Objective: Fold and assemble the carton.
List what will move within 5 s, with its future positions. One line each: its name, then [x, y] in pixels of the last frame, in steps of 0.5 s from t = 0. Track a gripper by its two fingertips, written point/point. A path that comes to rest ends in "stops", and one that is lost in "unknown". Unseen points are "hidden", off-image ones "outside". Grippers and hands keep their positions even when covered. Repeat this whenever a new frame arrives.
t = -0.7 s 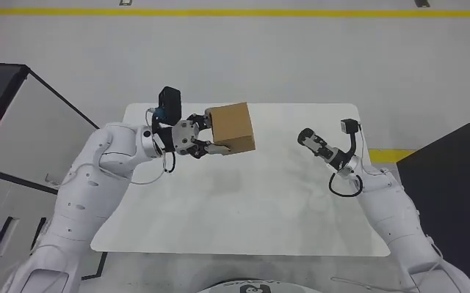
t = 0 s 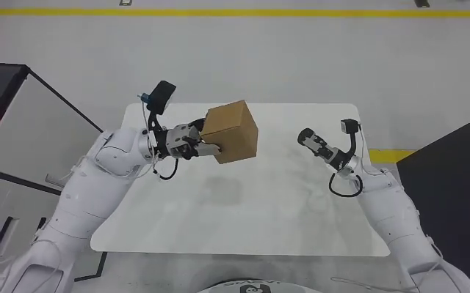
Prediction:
brown cardboard box: [230, 133] [234, 137] [237, 141] [225, 136] [217, 133] [241, 142] [243, 145] [247, 151] [252, 157] [251, 164] [249, 168]
robot's left gripper: [229, 121]/[222, 149] [241, 131]/[215, 146] [247, 137]/[215, 148] [241, 136]/[199, 140] [234, 135]/[190, 138] [246, 136]/[230, 153] [241, 136]/[239, 161] [245, 144]/[244, 170] [248, 145]/[251, 172] [244, 152]/[248, 177] [245, 156]/[247, 182]

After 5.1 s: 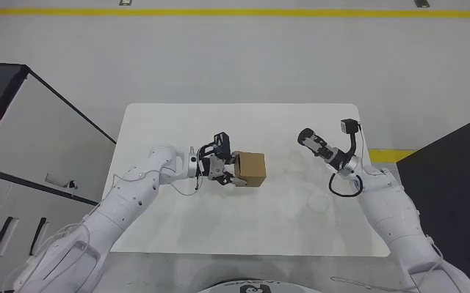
robot's left gripper: [244, 157]/[247, 182] [242, 159]/[243, 184] [241, 158]/[242, 183] [240, 159]/[241, 183] [237, 157]/[239, 185] [231, 153]/[233, 189] [220, 151]/[224, 187] [212, 145]/[215, 185] [213, 147]/[214, 187] [189, 127]/[193, 172] [170, 130]/[173, 184]

